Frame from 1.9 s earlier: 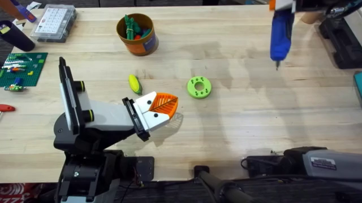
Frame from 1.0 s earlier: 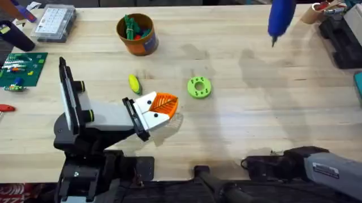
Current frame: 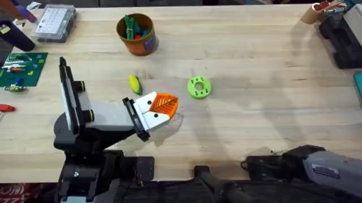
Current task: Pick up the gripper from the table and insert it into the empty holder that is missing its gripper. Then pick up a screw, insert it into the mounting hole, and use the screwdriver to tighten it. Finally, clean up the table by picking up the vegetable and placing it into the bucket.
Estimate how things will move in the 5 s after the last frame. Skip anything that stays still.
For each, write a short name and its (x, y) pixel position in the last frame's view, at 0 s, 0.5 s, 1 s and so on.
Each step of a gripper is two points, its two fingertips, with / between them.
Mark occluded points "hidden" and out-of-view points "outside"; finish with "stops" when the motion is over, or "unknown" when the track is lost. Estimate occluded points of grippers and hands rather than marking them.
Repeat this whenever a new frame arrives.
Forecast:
blue electric screwdriver: hidden (152, 0) (136, 3) (130, 17) (123, 31) (124, 35) (124, 39) (124, 43) (124, 46) (124, 48) (125, 49)
robot's right gripper: outside outside outside outside (95, 0)/outside (108, 25)/(108, 25) (105, 34)/(105, 33) (103, 44)/(103, 44) (112, 56)/(111, 55) (113, 58)/(113, 58) (115, 58)/(114, 58)

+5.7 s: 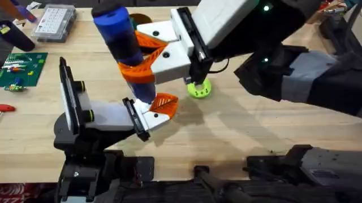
blue electric screwdriver: (126, 51) (126, 51) (126, 52) (126, 53) (126, 53) (126, 53) (126, 54) (130, 51) (146, 38) (163, 24) (195, 19)
robot's right gripper: (116, 60)/(116, 59) (116, 60)/(116, 60) (116, 60)/(116, 60) (116, 62)/(115, 61) (116, 62)/(115, 61) (116, 62)/(116, 61) (116, 63)/(116, 62) (116, 62)/(115, 61) (100, 10)/(100, 10) (124, 21)/(124, 20) (183, 3)/(183, 2)

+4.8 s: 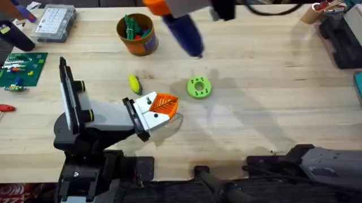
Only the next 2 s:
blue electric screwdriver: (173, 17) (216, 25) (241, 40) (236, 48) (235, 54)
robot's right gripper: outside (221, 16)/(222, 16) (232, 40)/(232, 40) (229, 49)/(229, 49) (228, 55)/(228, 54)

